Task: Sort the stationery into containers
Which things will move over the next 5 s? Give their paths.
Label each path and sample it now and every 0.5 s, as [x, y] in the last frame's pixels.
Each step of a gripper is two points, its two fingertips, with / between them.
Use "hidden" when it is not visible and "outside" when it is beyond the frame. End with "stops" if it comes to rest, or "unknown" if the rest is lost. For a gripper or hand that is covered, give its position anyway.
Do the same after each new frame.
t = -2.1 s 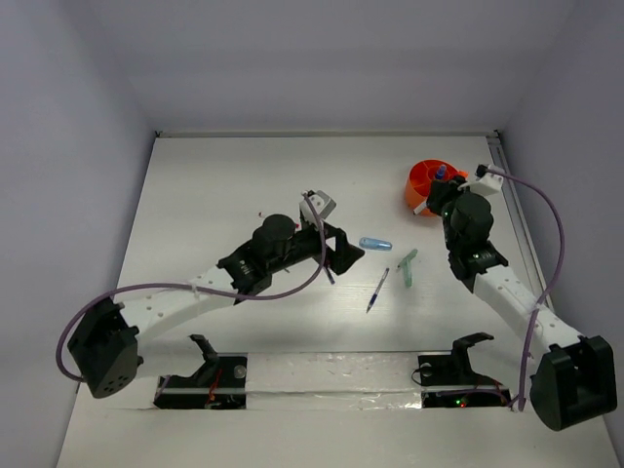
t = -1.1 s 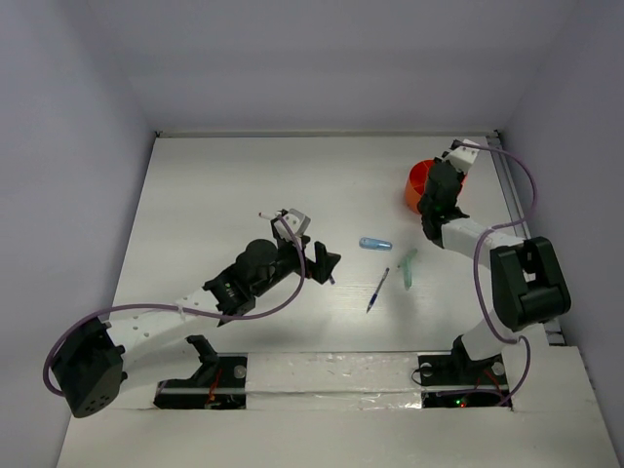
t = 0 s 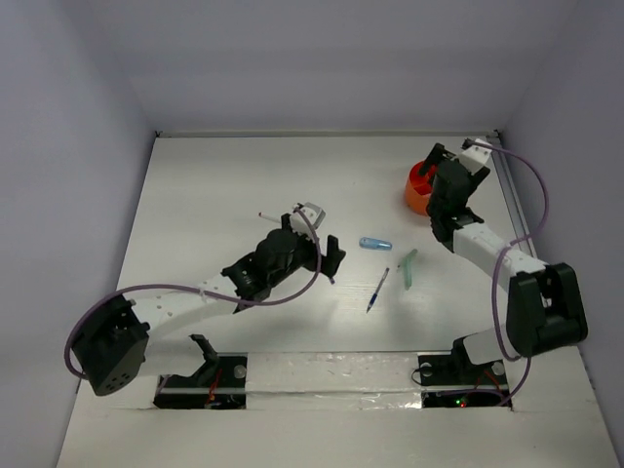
robot's left gripper: [314, 235]/[344, 251] [310, 189]/[341, 203] [257, 194]/[285, 207] [263, 209]/[288, 223] [266, 214]/[288, 227] [269, 203]/[293, 217] [262, 208]/[288, 225] [266, 209]/[292, 229] [269, 200]/[294, 220] [274, 200]/[293, 215] [275, 204]/[286, 212]
robot's right gripper: [437, 156]/[465, 171] [417, 189]/[444, 200] [407, 195]/[431, 205] [405, 196]/[429, 206] [403, 197]/[427, 207] [401, 197]/[425, 206] stops

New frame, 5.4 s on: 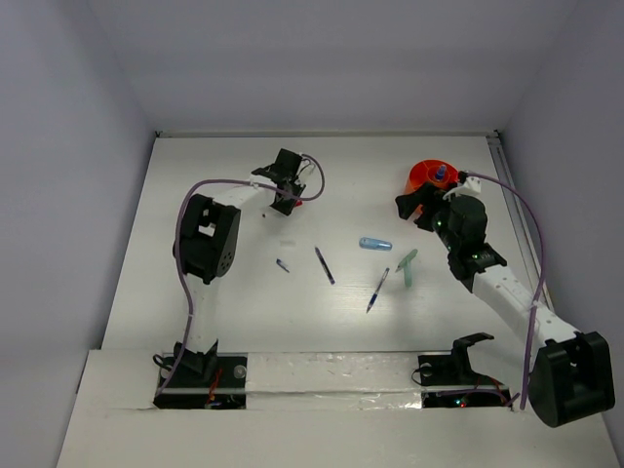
white marker with red cap: [282, 209] [283, 207] [284, 208] [288, 215] [320, 208] [343, 217] [350, 228] [358, 224] [403, 187] hidden hidden
robot's left gripper: [279, 209]/[285, 212] [277, 211]/[287, 215] [280, 217]/[283, 218] [283, 222]/[285, 222] [321, 206]/[323, 207] [342, 225]/[344, 226] [351, 236]/[352, 237] [340, 230]/[356, 242] [323, 235]/[344, 252] stops
robot's right gripper: [397, 197]/[421, 205] [398, 196]/[422, 204] [399, 195]/[423, 203] [384, 200]/[406, 204] [366, 210]/[385, 209] [350, 213]/[367, 215] [344, 212]/[349, 213] [352, 207]/[354, 208] [404, 159]/[408, 160] [432, 148]/[436, 149] [430, 155]/[434, 156]

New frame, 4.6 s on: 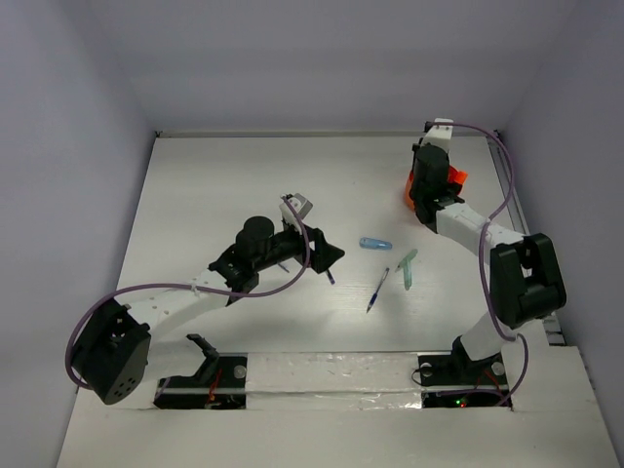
orange-capped highlighter: [456, 182] [456, 182] [456, 182] [457, 182] [457, 181] [455, 176] [453, 173] [450, 170] stops
robot's right gripper: [432, 152]/[436, 152] [430, 156]/[434, 156] [426, 159]/[450, 164] [398, 139]/[428, 140] [388, 179]/[416, 179] [391, 188]/[421, 188] [400, 177]/[433, 179] [388, 191]/[418, 191] [397, 192]/[429, 194] [394, 189]/[426, 191] [380, 191]/[409, 192]

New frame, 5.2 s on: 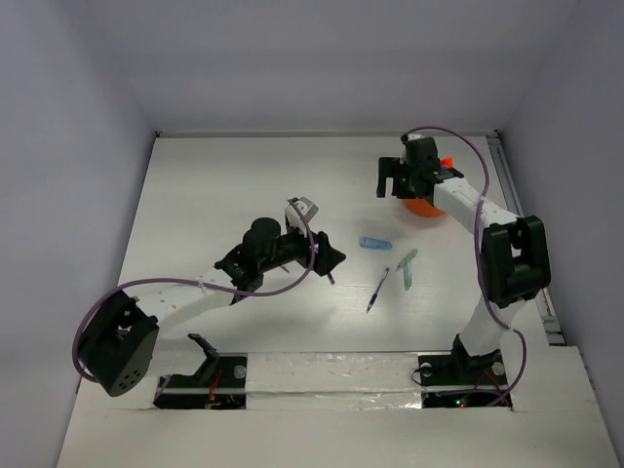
orange-capped highlighter: [445, 169] [448, 168] [449, 168] hidden hidden hidden hidden hidden hidden [435, 161] [433, 160]
robot's right gripper: [379, 191]/[408, 192] [387, 196]/[417, 197] [398, 196]/[430, 198] [425, 175]/[456, 182] [427, 171]/[459, 178] [427, 179]/[449, 182] [421, 175]/[442, 172] [416, 185]/[445, 178] [435, 160]/[469, 161] [437, 188]/[469, 194] [440, 195]/[471, 202]

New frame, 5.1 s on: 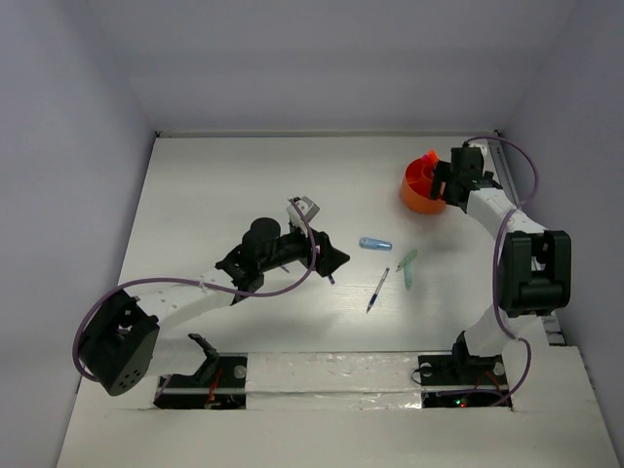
light blue correction tape: [375, 244] [375, 244] [375, 244] [375, 244] [375, 244] [375, 243] [375, 243] [374, 245] [368, 239] [361, 228] [344, 236]
orange-capped highlighter: [433, 160] [429, 161] [425, 161] stops
robot's left gripper: [329, 239]/[349, 256] [329, 239]/[349, 256] [322, 237]/[345, 254] [313, 232]/[338, 249] [306, 234]/[333, 249] [306, 235]/[333, 250] [306, 235]/[333, 249] [306, 234]/[333, 249] [303, 231]/[331, 245] [302, 230]/[330, 243] [303, 232]/[325, 234]
robot's right gripper: [442, 195]/[472, 202] [447, 192]/[477, 199] [439, 167]/[472, 176] [379, 223]/[385, 222] [372, 251]/[397, 244] [363, 245]/[384, 238] [358, 250]/[379, 239] [365, 254]/[380, 247] [370, 255]/[383, 250] [368, 241]/[373, 239] [345, 255]/[350, 251]

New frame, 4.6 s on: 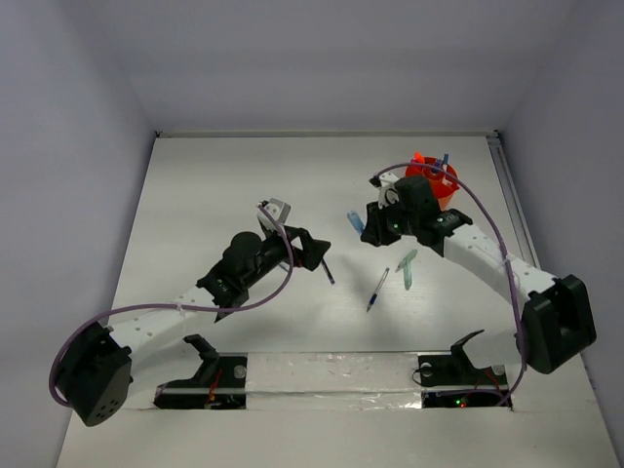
light blue correction tape: [359, 225] [340, 239] [335, 245] [335, 246] [335, 249] [335, 247] [334, 239] [332, 229] [321, 227] [310, 224] [300, 221]
robot's left gripper: [301, 230]/[329, 242] [310, 237]/[329, 238] [325, 242]/[334, 241] [330, 239]/[334, 239] [334, 238]/[335, 238] [333, 234]/[335, 234] [334, 229]/[336, 229] [331, 218]/[332, 217] [302, 203]/[303, 203] [297, 207]/[298, 206] [295, 210]/[295, 209]
robot's right gripper: [360, 238]/[366, 236] [344, 256]/[349, 252] [339, 258]/[344, 253] [339, 259]/[343, 255] [339, 261]/[344, 257] [339, 256]/[344, 251] [340, 247]/[345, 243] [336, 236]/[343, 230] [329, 233]/[353, 215] [306, 228]/[321, 217] [304, 220]/[307, 218]

